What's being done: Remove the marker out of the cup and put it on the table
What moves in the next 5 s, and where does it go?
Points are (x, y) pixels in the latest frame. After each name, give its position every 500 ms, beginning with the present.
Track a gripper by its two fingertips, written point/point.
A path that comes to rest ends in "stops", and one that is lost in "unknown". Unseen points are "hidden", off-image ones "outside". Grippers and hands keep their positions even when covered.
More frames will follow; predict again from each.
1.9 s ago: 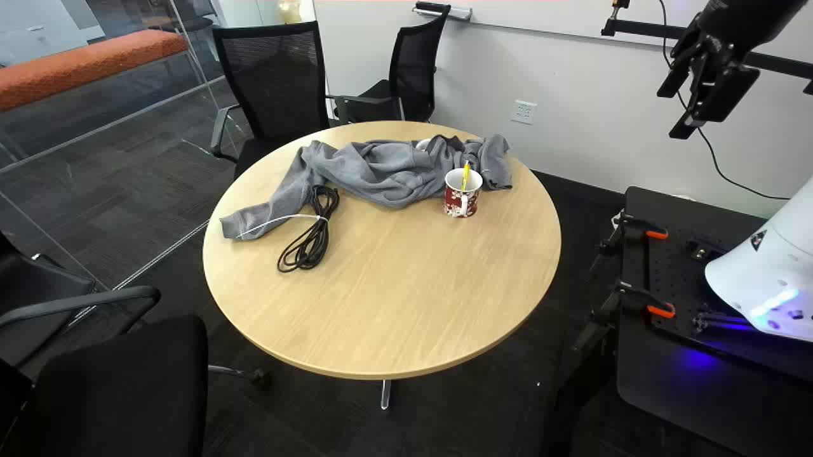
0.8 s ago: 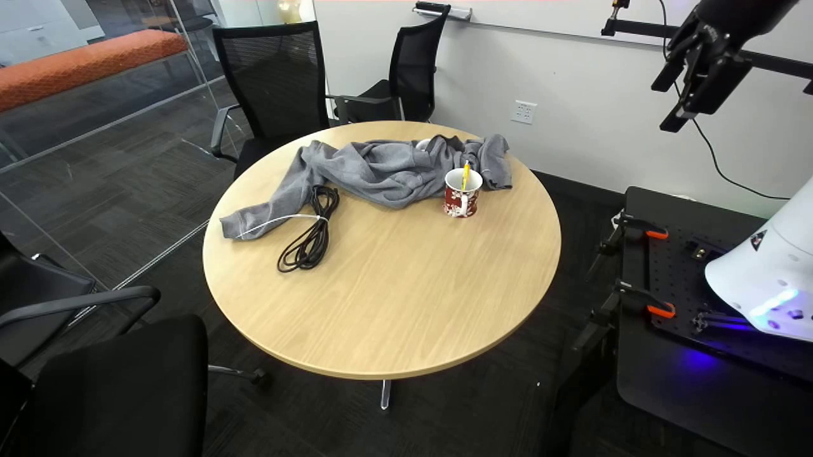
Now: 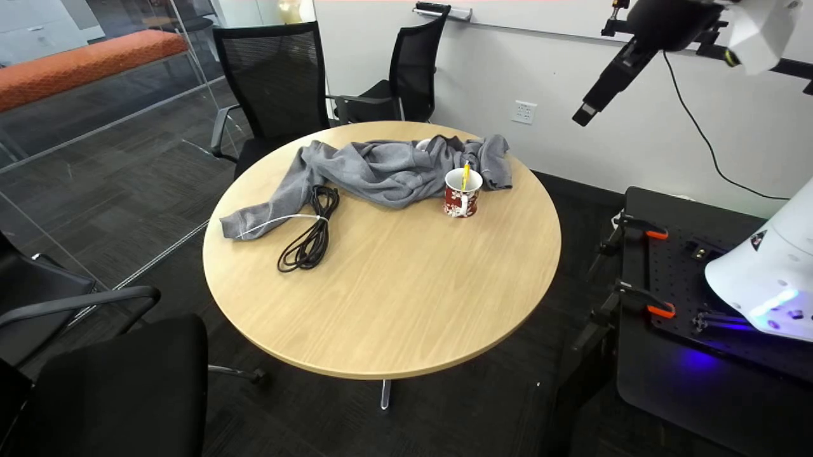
gripper: (603, 91)/(579, 120) (579, 97)/(539, 120) (563, 97)/(519, 113) (542, 109)/(498, 119) (529, 132)/(485, 136) (531, 132)/(487, 136) (526, 151)/(483, 153) (522, 166)/(480, 160) (510, 167)/(472, 158) (489, 163)/(451, 154) (490, 165)/(452, 156)

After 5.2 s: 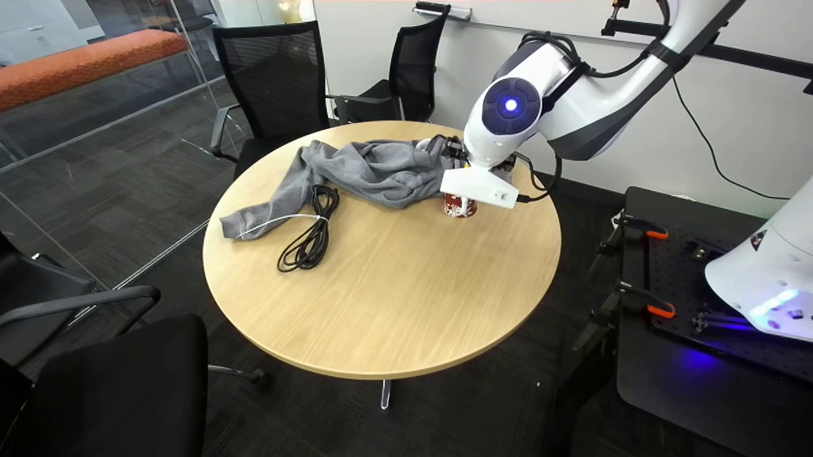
gripper: (491, 167)/(454, 159) (494, 169)/(459, 161) (485, 168)/(464, 163) (479, 171)/(460, 166) (475, 174)/(457, 170) (470, 176)/(453, 172) (467, 176)/(451, 172) (467, 177)/(451, 173) (467, 178)/(452, 174) stops

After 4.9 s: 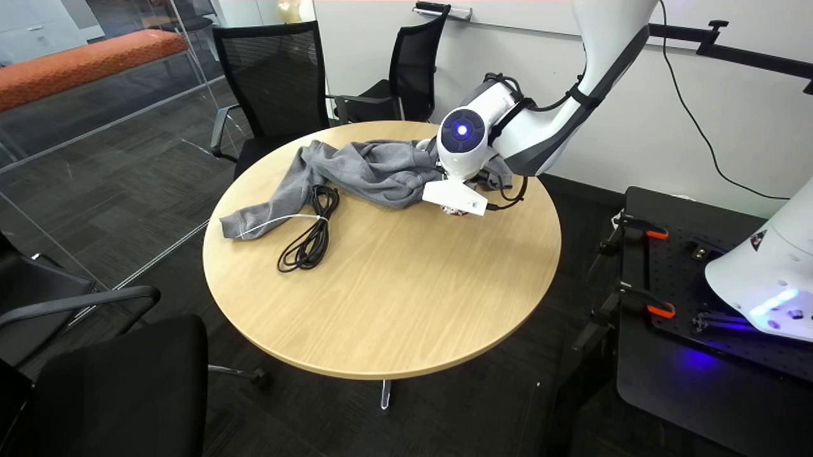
yellow marker: hidden hidden hidden (434, 137) (424, 152) (416, 187) (426, 221) (439, 240) (444, 249) (448, 256) (448, 256)
gripper: (463, 180)/(458, 178) (458, 171)/(452, 169) (457, 146)/(450, 145) (445, 129)/(438, 128) (424, 142)/(416, 142) (415, 177)/(408, 180) (422, 214)/(417, 218) (433, 233)/(429, 238) (441, 245)/(437, 250) (443, 236)/(430, 251) (438, 192)/(413, 217)

